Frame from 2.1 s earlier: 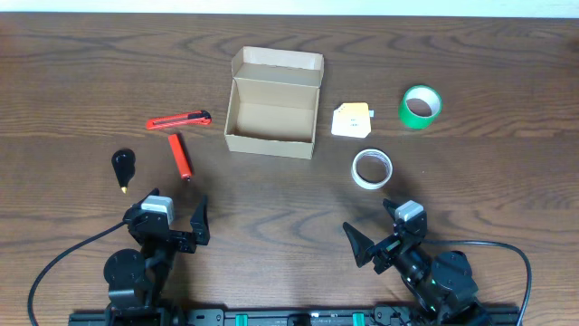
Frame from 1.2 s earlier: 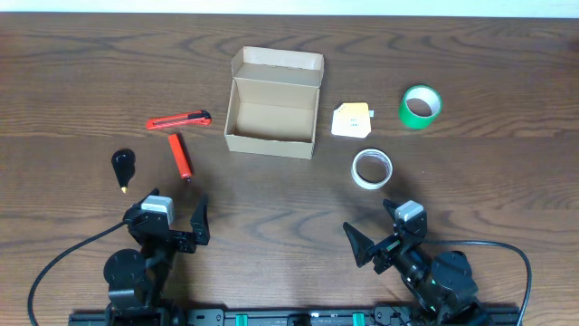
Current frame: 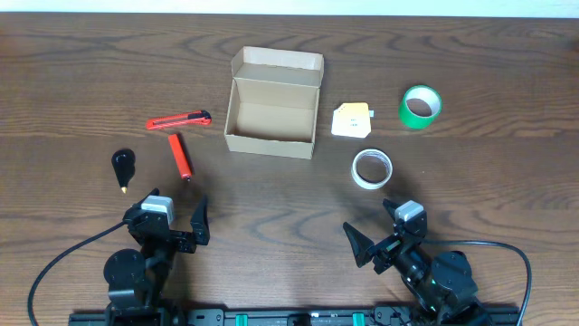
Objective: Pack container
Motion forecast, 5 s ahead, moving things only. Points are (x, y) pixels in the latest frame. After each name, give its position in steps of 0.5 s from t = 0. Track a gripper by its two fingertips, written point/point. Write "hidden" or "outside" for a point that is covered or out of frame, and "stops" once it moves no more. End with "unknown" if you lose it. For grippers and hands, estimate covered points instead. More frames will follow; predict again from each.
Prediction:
green tape roll: (420, 107) (420, 107) (420, 107) (420, 107) (420, 107) (418, 102) (368, 71) (289, 49) (276, 76) (262, 104) (253, 120)
robot's right gripper: (346, 225)/(382, 203) (339, 230)/(371, 214) (352, 179)/(395, 170) (380, 117)/(425, 108) (389, 97)/(423, 91) (396, 103)/(400, 103) (377, 49)/(378, 49) (237, 90)/(238, 90) (240, 107)/(241, 107) (233, 114)/(248, 110) (231, 114)/(256, 107)

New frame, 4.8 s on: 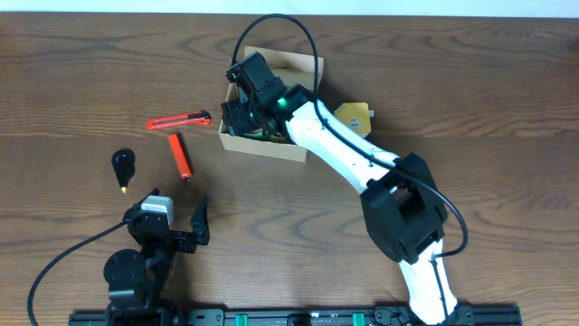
white tape roll: hidden (372, 169) (372, 169) (372, 169) (368, 158) (317, 103) (274, 98) (255, 112) (250, 118) (249, 122) (249, 123)
robot's right gripper: (225, 119)/(249, 112) (311, 92)/(337, 87) (365, 141)/(389, 141) (383, 163)/(399, 163) (386, 160)/(386, 160) (347, 87)/(347, 87) (279, 91)/(279, 91) (276, 102)/(276, 102) (264, 113)/(264, 113) (259, 116)/(271, 112) (264, 112)/(283, 106)

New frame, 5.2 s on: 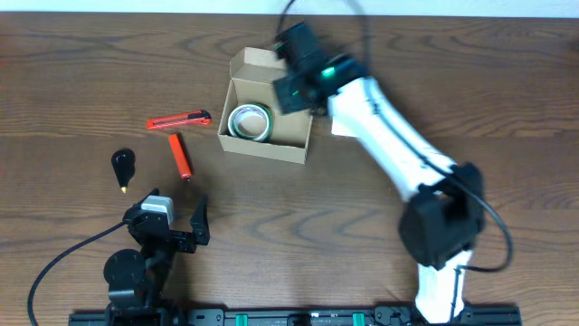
yellow sticky note pack: (352, 120) (352, 120) (352, 120) (352, 120) (352, 114) (338, 91) (293, 81) (250, 112) (248, 116) stops
robot's right gripper: (288, 93)/(310, 88) (338, 102)/(374, 102) (334, 121)/(372, 119) (333, 124)/(370, 122) (338, 126)/(367, 125) (341, 87)/(372, 86) (251, 102)/(284, 94) (232, 120)/(264, 112) (231, 121)/(263, 115) (226, 120)/(268, 115) (232, 117)/(275, 112)

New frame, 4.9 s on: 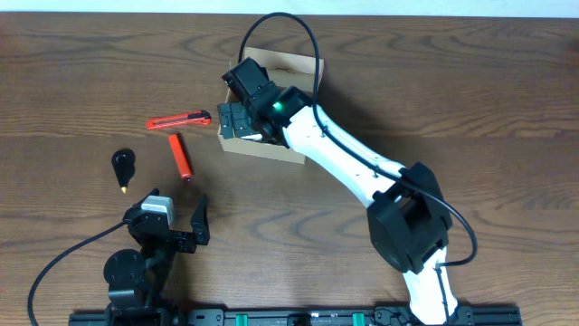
robot's left gripper: (159, 190)/(204, 196) (159, 190)/(204, 196) (159, 190)/(204, 196) (158, 190)/(204, 196) (158, 190)/(204, 196) (151, 186)/(198, 191) (120, 155)/(173, 150) (139, 144)/(185, 140) (156, 150)/(196, 145) (164, 152)/(191, 149) (175, 152)/(182, 151)
robot's right gripper: (227, 120)/(270, 114) (300, 98)/(349, 91) (304, 120)/(347, 119) (301, 133)/(342, 132) (316, 134)/(357, 135) (325, 110)/(371, 100) (343, 133)/(389, 112) stops

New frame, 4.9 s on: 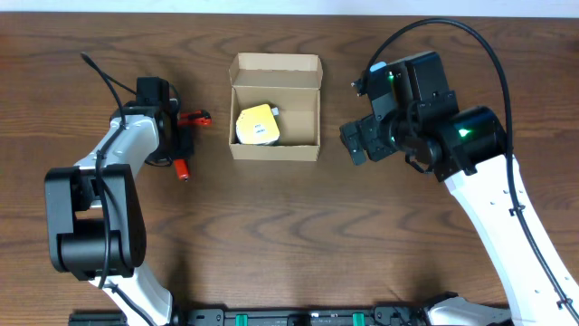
small red stapler: (178, 157) (210, 123) (241, 90) (295, 112) (307, 122) (307, 125) (305, 128) stops
robot's left gripper: (173, 152)/(184, 151) (173, 153)/(179, 152) (240, 76)/(247, 76) (305, 104)/(311, 104) (298, 108)/(325, 106) (266, 87)/(304, 83) (170, 118)/(194, 90) (180, 134)/(194, 106) (185, 134)/(196, 105) (187, 127)/(197, 100) (186, 132)/(192, 114)

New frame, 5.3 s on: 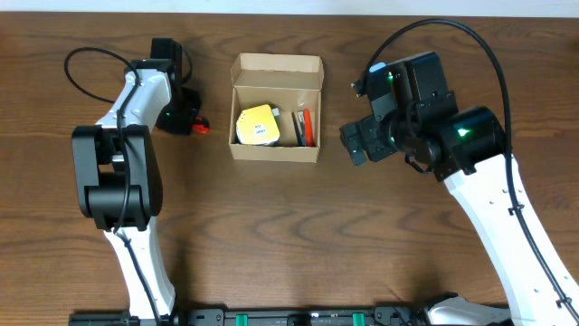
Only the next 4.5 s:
red utility knife: (178, 120) (178, 120) (177, 108) (201, 79) (256, 76) (276, 82) (280, 98) (284, 107) stops
robot's left gripper: (187, 131)/(192, 117) (188, 128)/(191, 121) (187, 127)/(191, 121) (214, 84)/(219, 77) (289, 80)/(293, 72) (286, 87)/(288, 80) (282, 99)/(289, 71) (267, 93)/(283, 66) (121, 113)/(149, 75) (91, 161)/(130, 134)

